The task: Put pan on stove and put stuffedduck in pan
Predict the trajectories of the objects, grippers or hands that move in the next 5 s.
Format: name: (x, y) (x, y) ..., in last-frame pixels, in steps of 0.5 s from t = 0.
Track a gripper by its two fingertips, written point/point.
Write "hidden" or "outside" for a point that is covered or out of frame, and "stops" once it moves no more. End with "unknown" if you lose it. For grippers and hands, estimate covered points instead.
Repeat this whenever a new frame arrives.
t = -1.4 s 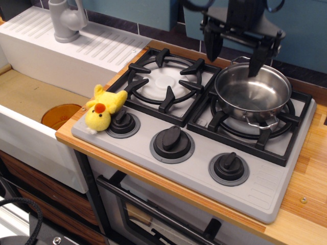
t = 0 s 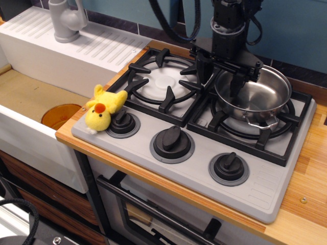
silver pan: (253, 93) (253, 93) (255, 92) (252, 85) (258, 58) (226, 32) (191, 24) (178, 34) (172, 49) (167, 57) (166, 60)
black robot gripper: (203, 83)/(234, 96) (211, 84)/(221, 88) (215, 80)/(224, 83) (221, 62)/(230, 65) (226, 31)/(235, 35) (203, 9)/(212, 12) outside (146, 12)/(153, 16) (141, 29)/(149, 33) (136, 40)/(144, 44) (128, 44)/(146, 53)

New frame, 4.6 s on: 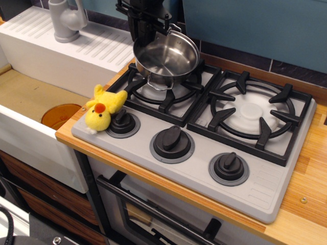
yellow stuffed duck: (104, 108) (104, 108) (104, 108) (104, 108) (104, 108) (104, 108) (104, 108) (104, 108) (103, 108) (96, 104) (97, 102)
black robot gripper: (135, 42)/(143, 46) (127, 42)/(146, 52) (123, 31)/(147, 45) (120, 21)/(147, 38) (94, 18)/(126, 38) (72, 39)/(107, 61) (65, 70)/(101, 92) (70, 88)/(106, 109) (75, 101)/(108, 120) (68, 114)/(100, 130) (74, 113)/(98, 125)

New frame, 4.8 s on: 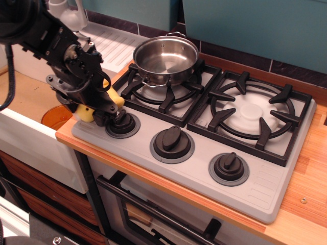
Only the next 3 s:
yellow stuffed duck: (98, 102) (97, 101) (89, 77) (106, 53) (123, 29) (139, 20) (154, 22)
black robot gripper: (73, 113)/(101, 126) (76, 114)/(95, 124) (66, 88)/(83, 99) (84, 62)/(101, 72) (101, 35)/(119, 46) (117, 24)/(137, 36) (130, 23)/(155, 38)

